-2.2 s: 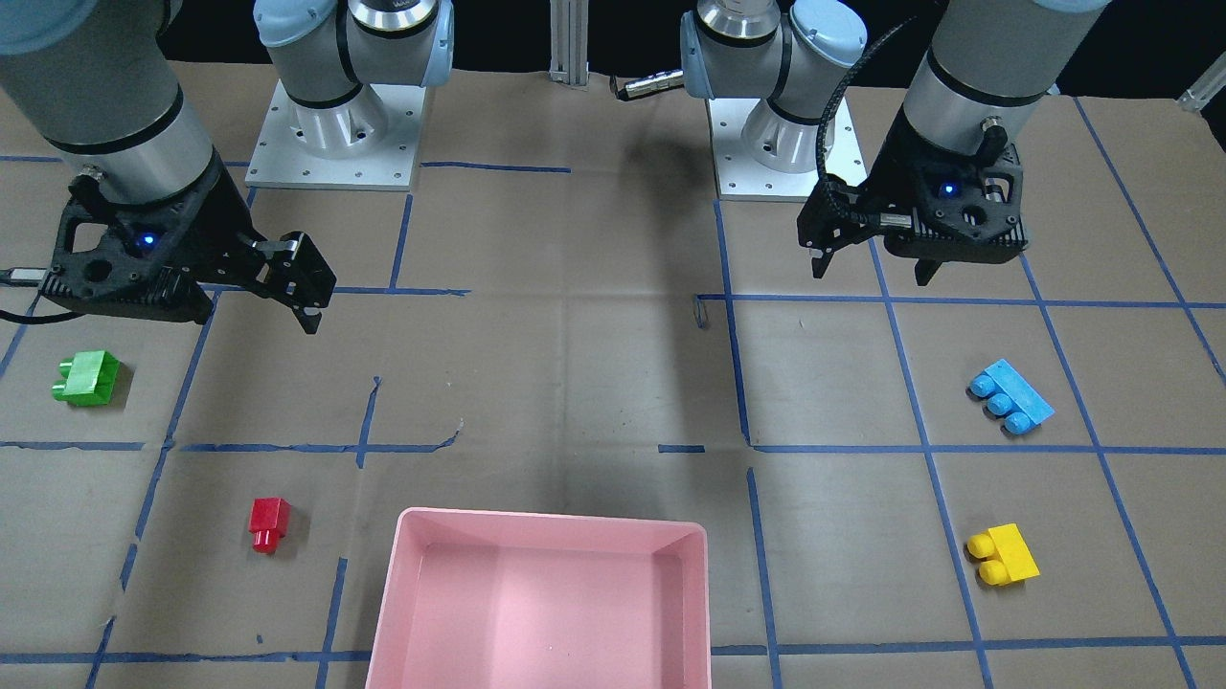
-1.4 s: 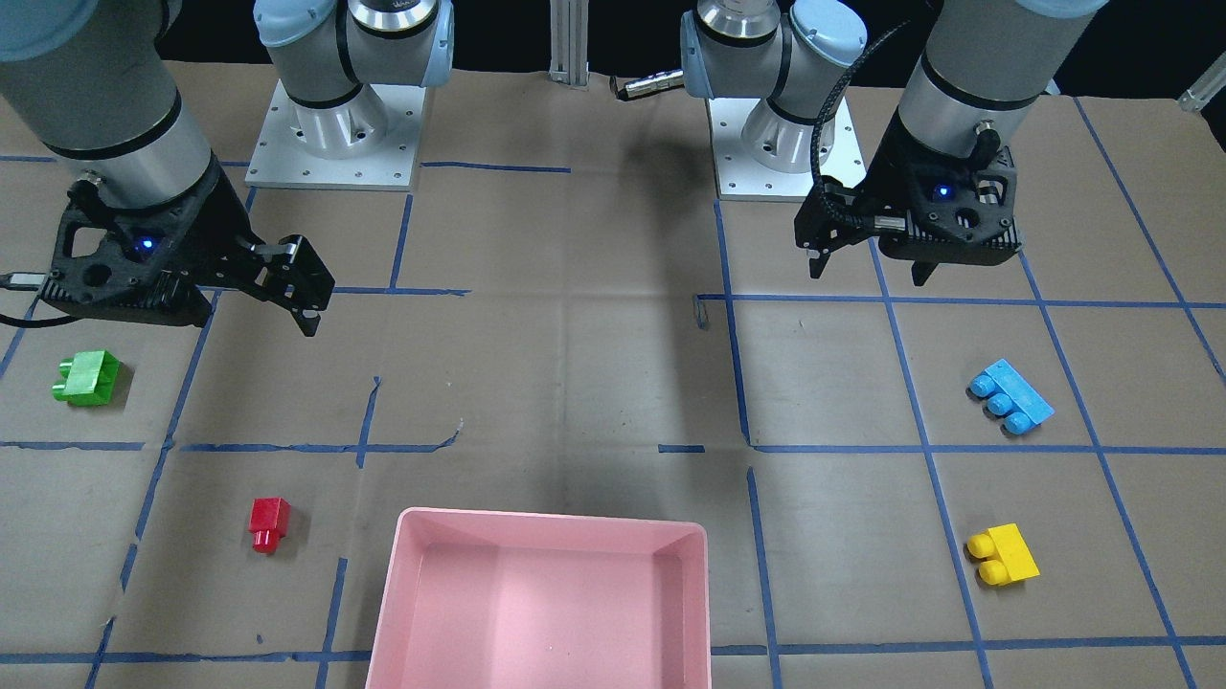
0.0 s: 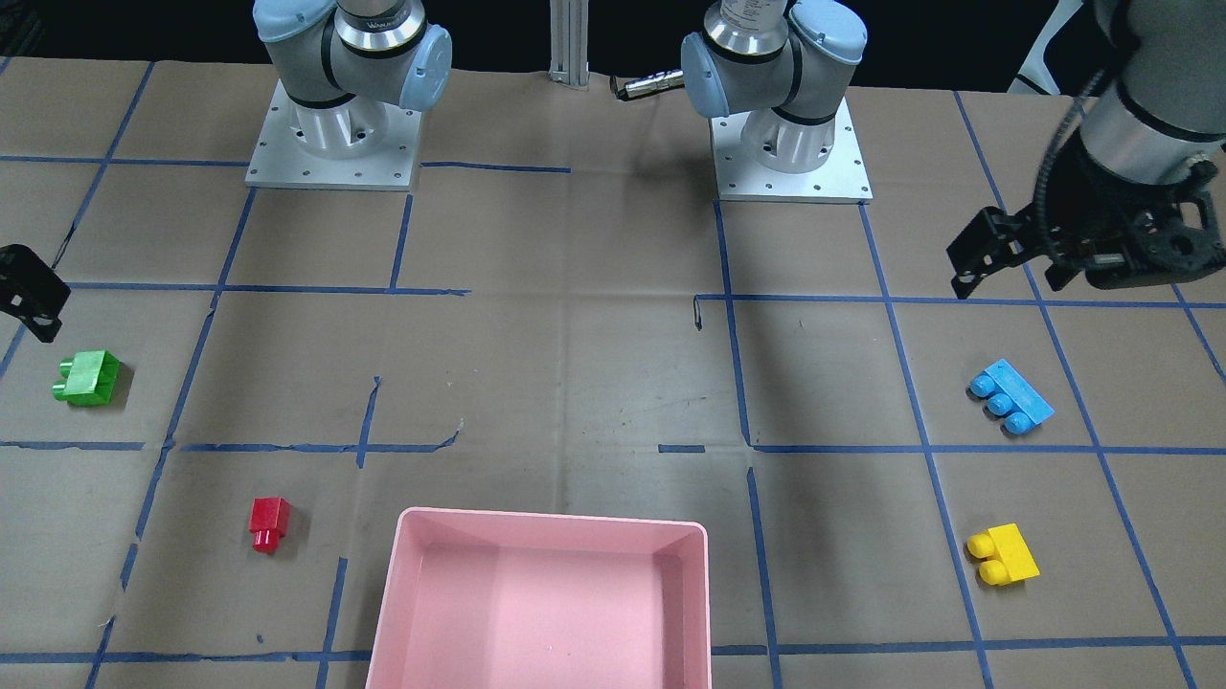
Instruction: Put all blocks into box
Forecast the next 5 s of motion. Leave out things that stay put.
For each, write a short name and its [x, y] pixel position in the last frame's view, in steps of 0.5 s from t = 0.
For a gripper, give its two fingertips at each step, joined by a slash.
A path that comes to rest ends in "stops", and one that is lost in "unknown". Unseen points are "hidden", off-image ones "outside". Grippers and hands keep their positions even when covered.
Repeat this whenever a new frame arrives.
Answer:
blue block: [1011, 396] [1011, 396] [1011, 396] [1011, 396] [1011, 396] [1011, 396] [1011, 396] [1011, 396] [1015, 395] [1041, 392] [1082, 389]
robot's left gripper: [1051, 289]/[967, 297] [1130, 278]/[1065, 293] [1126, 300]/[1068, 318] [1093, 360]/[1040, 380] [1071, 392]/[1023, 415] [1056, 407]/[1009, 430] [1042, 402]/[996, 425] [1037, 400]/[993, 422] [1028, 402]/[995, 418] [1044, 402]/[1013, 417] [1106, 402]/[1069, 417]
robot's right gripper: [43, 334]/outside outside [17, 289]/outside [52, 309]/outside [81, 327]/outside [94, 346]/[20, 349] [99, 363]/[26, 367] [112, 375]/[41, 380] [113, 375]/[43, 381] [120, 376]/[50, 382] [115, 378]/[60, 383]

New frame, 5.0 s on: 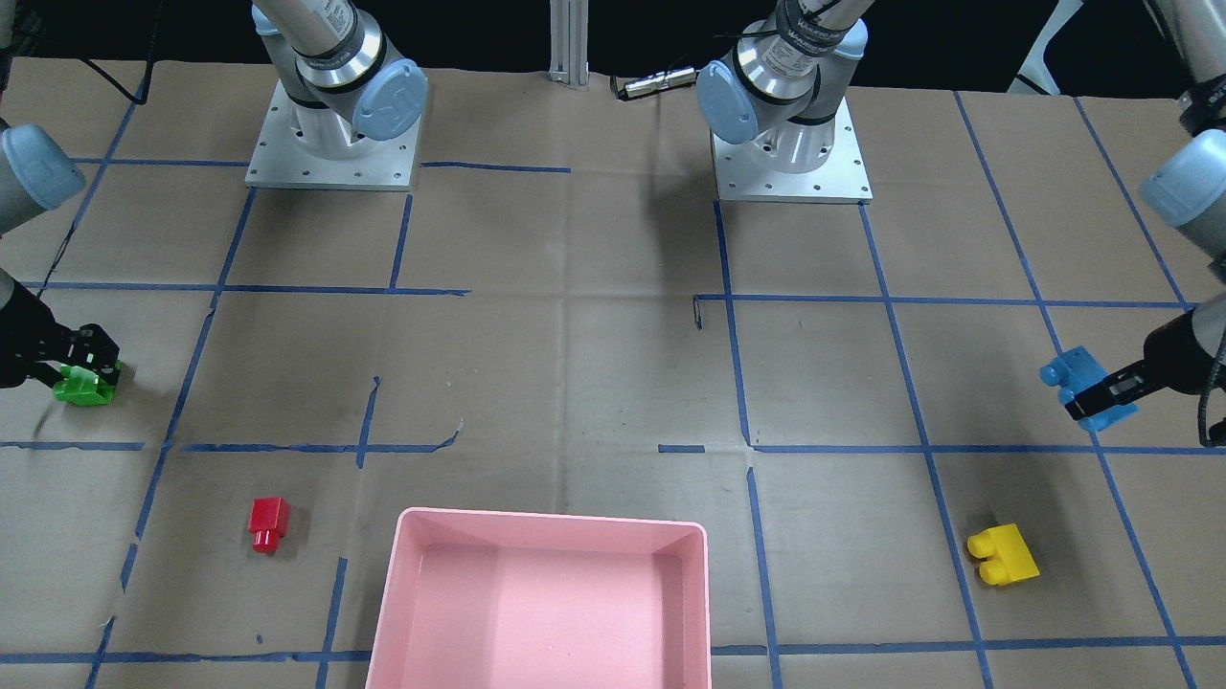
green block: [84, 381] [43, 386] [2, 392] [19, 427] [40, 463] [203, 533] [383, 606] [452, 635] [500, 655] [505, 667] [454, 668]
blue block: [1086, 387] [1031, 425] [976, 463] [803, 521] [623, 579] [598, 613] [591, 644] stops
robot's left gripper: [1102, 401]/[1065, 416] [1112, 438]/[1062, 447] [939, 509]/[877, 514] [727, 594]/[663, 596] [632, 603]/[573, 604] [643, 622]/[550, 622] [783, 627]/[687, 641] [963, 609]/[880, 638] [1120, 554]/[1045, 574] [1101, 529]/[1030, 540] [1083, 556]/[1016, 567]
robot's right gripper: [115, 378]/[59, 383] [83, 378]/[34, 380] outside outside [132, 468]/[60, 480] [301, 515]/[235, 528] [418, 584]/[355, 593] [540, 627]/[481, 632] [566, 647]/[477, 654] [469, 620]/[373, 630] [313, 538]/[219, 545]

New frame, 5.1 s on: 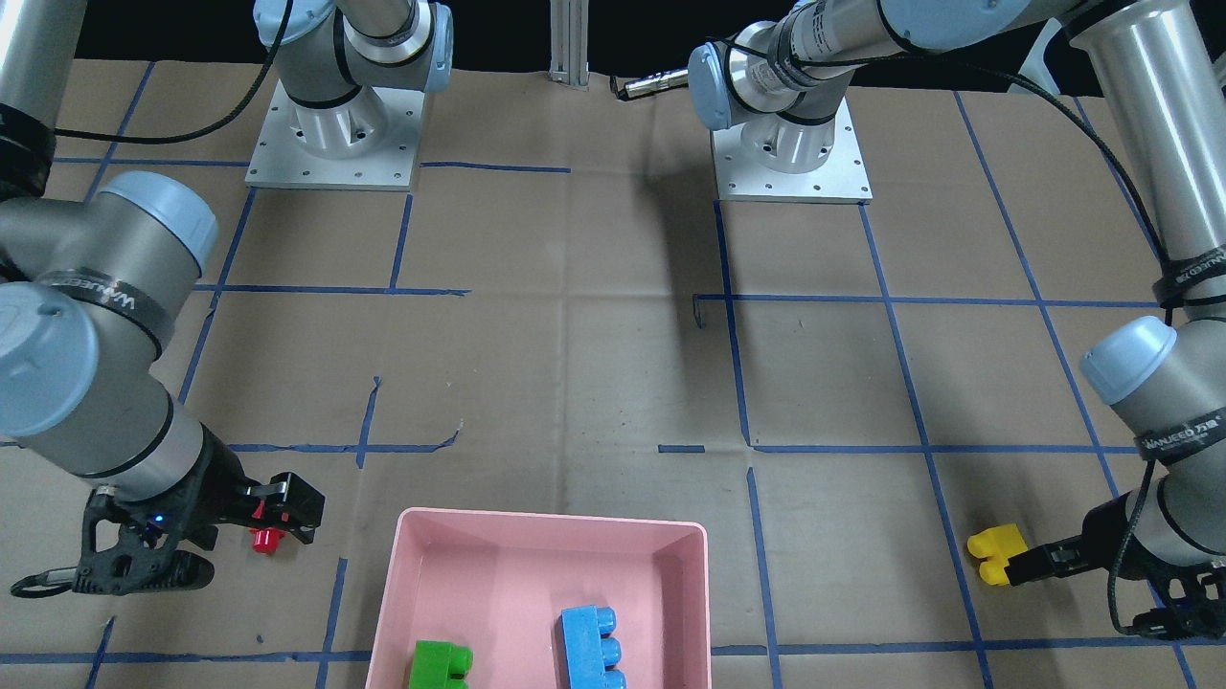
red block: [268, 522] [268, 522] [268, 523] [266, 525] [263, 527] [295, 556] [356, 607] [416, 658] [451, 667] [481, 666] [488, 666]
yellow block: [1002, 555] [1002, 555] [1003, 555] [1009, 555] [1015, 555] [955, 568] [842, 593] [728, 617] [677, 608] [639, 592] [630, 588]
robot's left gripper: [1074, 563]/[1010, 576] [1057, 567]/[996, 581] [1032, 551]/[974, 565] [1017, 551]/[976, 561] [1026, 553]/[988, 562] [1077, 558]/[1031, 566] [972, 589]/[914, 598] [755, 611]/[697, 616] [680, 613]/[624, 621] [694, 615]/[612, 632] [788, 588]/[698, 610]
robot's right gripper: [310, 534]/[220, 539] [317, 523]/[240, 526] [307, 515]/[230, 522] [301, 516]/[224, 522] [284, 522]/[247, 525] [265, 531]/[235, 533] [246, 578]/[210, 583] [419, 642]/[385, 646] [507, 656]/[440, 658] [441, 648]/[356, 653] [325, 579]/[227, 594]

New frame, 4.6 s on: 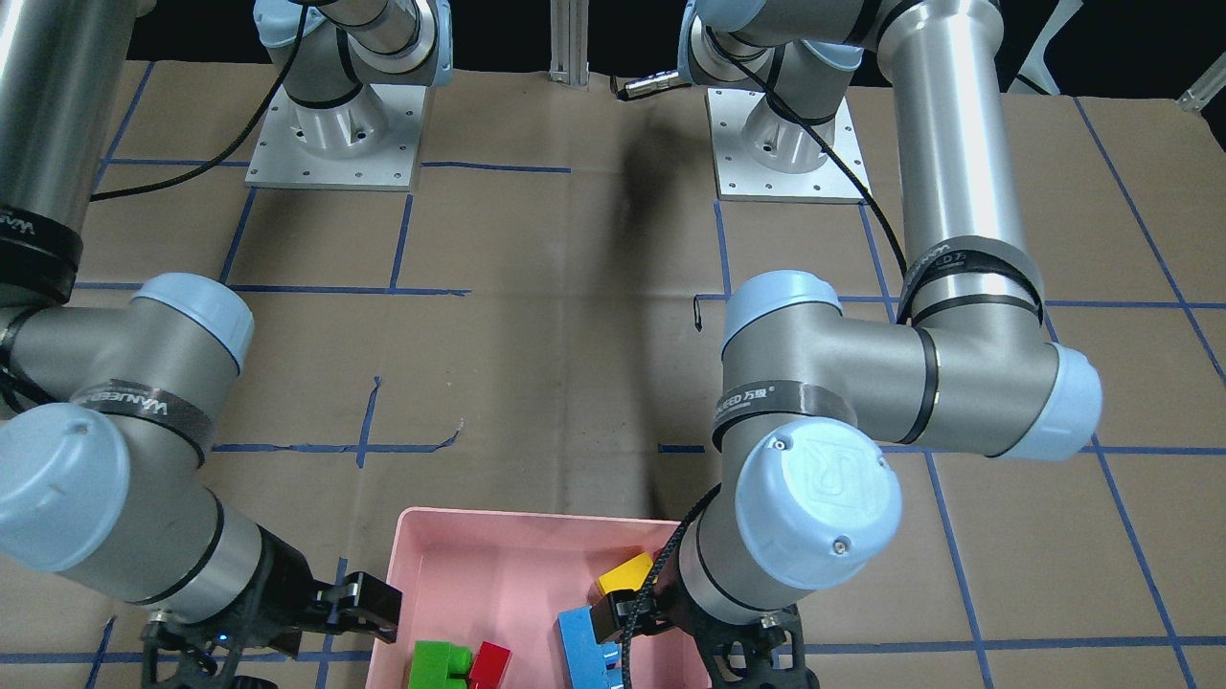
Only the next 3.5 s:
robot's left gripper: [706, 611]/[618, 631] [827, 574]/[738, 595] [901, 445]/[815, 455] [886, 326]/[801, 332] [865, 293]/[781, 297] stops
robot's right gripper: [407, 637]/[319, 645] [311, 549]/[209, 565] [308, 322]/[195, 332] [343, 266]/[245, 265] [350, 274]/[256, 272] stops

